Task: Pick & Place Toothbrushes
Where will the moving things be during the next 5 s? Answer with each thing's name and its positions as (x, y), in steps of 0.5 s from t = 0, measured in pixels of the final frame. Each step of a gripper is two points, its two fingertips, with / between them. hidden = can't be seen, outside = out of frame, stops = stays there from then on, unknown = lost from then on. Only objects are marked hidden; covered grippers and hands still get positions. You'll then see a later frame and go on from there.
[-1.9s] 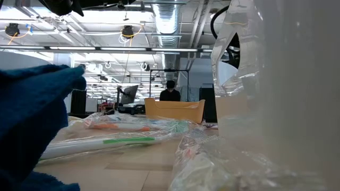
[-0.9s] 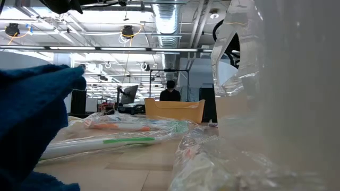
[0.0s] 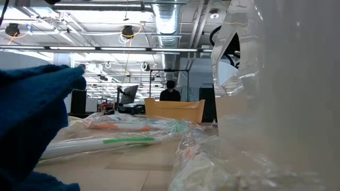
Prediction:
pink toothbrush in clear wrapper: (228, 124) hidden hidden hidden (194, 79) (183, 94) (179, 99) (179, 100) (179, 101) (179, 103) (179, 105)
robot's right gripper: (246, 125)/(250, 122) (250, 126)/(257, 123) (255, 138)/(259, 135) (233, 93)/(233, 93) (190, 69)/(190, 69) (173, 94)/(173, 94) (174, 96)/(174, 96) (168, 94)/(168, 94) (174, 101)/(174, 101) (174, 101)/(175, 100) (172, 101)/(175, 98)

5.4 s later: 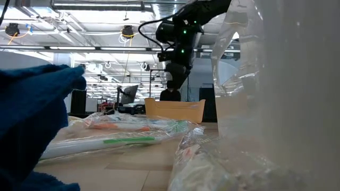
robot's right gripper: (176, 91)/(178, 88) (176, 82)/(179, 81) (181, 81)/(183, 80) (181, 76)/(182, 75) (187, 72)/(187, 71) (193, 69)/(192, 69) (202, 75)/(199, 73) (251, 71)/(249, 72) (267, 62)/(264, 64) (264, 82)/(258, 81) (294, 96)/(292, 94)

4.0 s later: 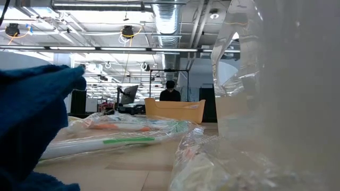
robot's right gripper: (267, 62)/(264, 64) (264, 82)/(258, 81) (294, 96)/(292, 94) (307, 93)/(307, 92) (325, 97)/(323, 96) outside outside outside outside outside outside

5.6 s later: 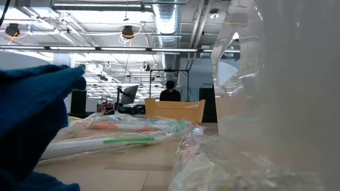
red and white wrapped toothbrush: hidden hidden hidden hidden hidden hidden hidden (228, 74) (230, 56) hidden hidden
robot's right gripper: outside outside outside (308, 101)/(308, 101) (280, 94)/(280, 94) (258, 93)/(258, 93) (236, 88)/(236, 88) (235, 87)/(235, 87) (236, 66)/(236, 66) (248, 50)/(248, 50) (285, 14)/(284, 15)

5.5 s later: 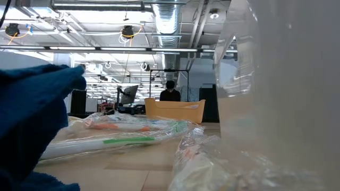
robot's right gripper: outside outside outside outside outside outside/(336, 84) (252, 51)/(251, 51) (294, 50)/(294, 50) (257, 75)/(257, 75) (246, 96)/(246, 96) (255, 113)/(255, 113)

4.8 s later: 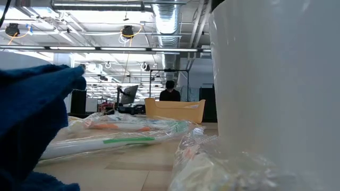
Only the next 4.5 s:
translucent plastic container: (279, 91) (283, 91) (283, 91) (283, 91) (283, 91) (285, 91) (288, 91) stops
robot's right gripper: (257, 126)/(257, 126) (249, 90)/(249, 90) (202, 33)/(202, 33) (195, 67)/(195, 67) (206, 70)/(206, 70) (214, 70)/(214, 70) (217, 69)/(217, 69) (207, 62)/(207, 62) (197, 19)/(197, 19) outside

